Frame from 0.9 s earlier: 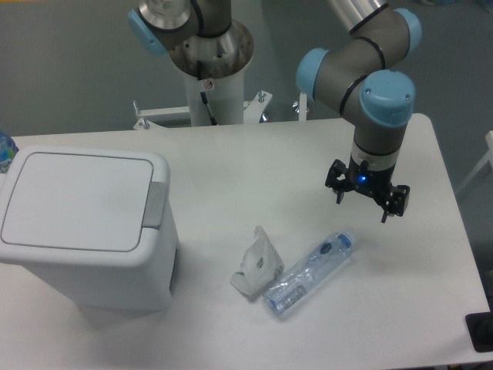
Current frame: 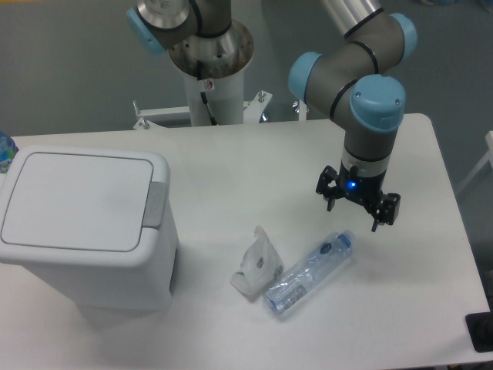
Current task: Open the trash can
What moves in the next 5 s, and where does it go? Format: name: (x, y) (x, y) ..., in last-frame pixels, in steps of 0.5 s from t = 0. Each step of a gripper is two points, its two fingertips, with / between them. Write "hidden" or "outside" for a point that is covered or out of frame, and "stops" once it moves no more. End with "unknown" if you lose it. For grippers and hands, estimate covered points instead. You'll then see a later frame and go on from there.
white trash can lid: (77, 201) (77, 201) (77, 201) (77, 201) (77, 201) (77, 201) (77, 201) (30, 175) (10, 170) stops
gripper: (374, 227)/(333, 209) (359, 248)/(312, 236) (316, 269)/(263, 256) (248, 241)/(191, 222) (226, 233)/(170, 214) (211, 232)/(155, 213) (210, 231)/(155, 213) (223, 230)/(168, 215) (225, 229)/(168, 214) (280, 245)/(222, 233) (362, 250)/(311, 241)

